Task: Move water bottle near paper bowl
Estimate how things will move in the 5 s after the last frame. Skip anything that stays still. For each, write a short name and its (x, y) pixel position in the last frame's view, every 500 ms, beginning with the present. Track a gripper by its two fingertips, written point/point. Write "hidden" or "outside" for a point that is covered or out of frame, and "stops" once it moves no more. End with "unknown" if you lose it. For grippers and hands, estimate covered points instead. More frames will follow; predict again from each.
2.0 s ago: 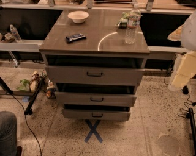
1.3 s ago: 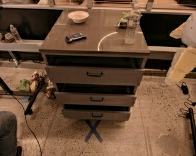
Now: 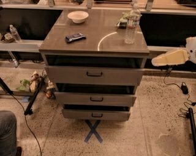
clear plastic water bottle: (133, 25) (133, 25) (133, 25) (133, 25) (133, 25) (133, 25) (133, 25) (132, 24) (128, 23) (122, 19) (115, 14)
robot gripper with yellow fingers: (153, 62)/(171, 51) (148, 49)/(163, 42) (147, 45)/(159, 39) (139, 37)/(149, 31) (131, 33)/(141, 28) (126, 31)/(136, 26) (125, 27)/(133, 23) (126, 25)/(130, 23) (123, 24)/(127, 21) (118, 20)/(122, 17) (112, 14)/(116, 12)

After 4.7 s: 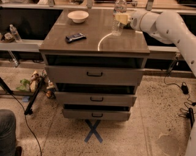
clear plastic water bottle: (119, 16) (113, 13) (109, 12) (105, 12) (99, 13) (94, 15) (90, 15) (88, 14) (87, 12) stops
robot gripper with yellow fingers: (115, 17)/(119, 15) (110, 12)/(114, 11) (106, 12)/(110, 10) (102, 12)/(106, 11) (96, 13)/(100, 12) (90, 15)/(94, 13) (87, 15)/(91, 13) (84, 14)/(88, 12) (83, 14)/(87, 12) (82, 14)/(87, 11) (79, 15)/(88, 10)

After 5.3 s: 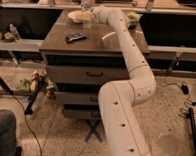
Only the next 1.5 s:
robot gripper with yellow fingers: (76, 16)/(88, 9) (86, 12)/(98, 6) (97, 7)/(107, 3) (104, 4)/(113, 1)

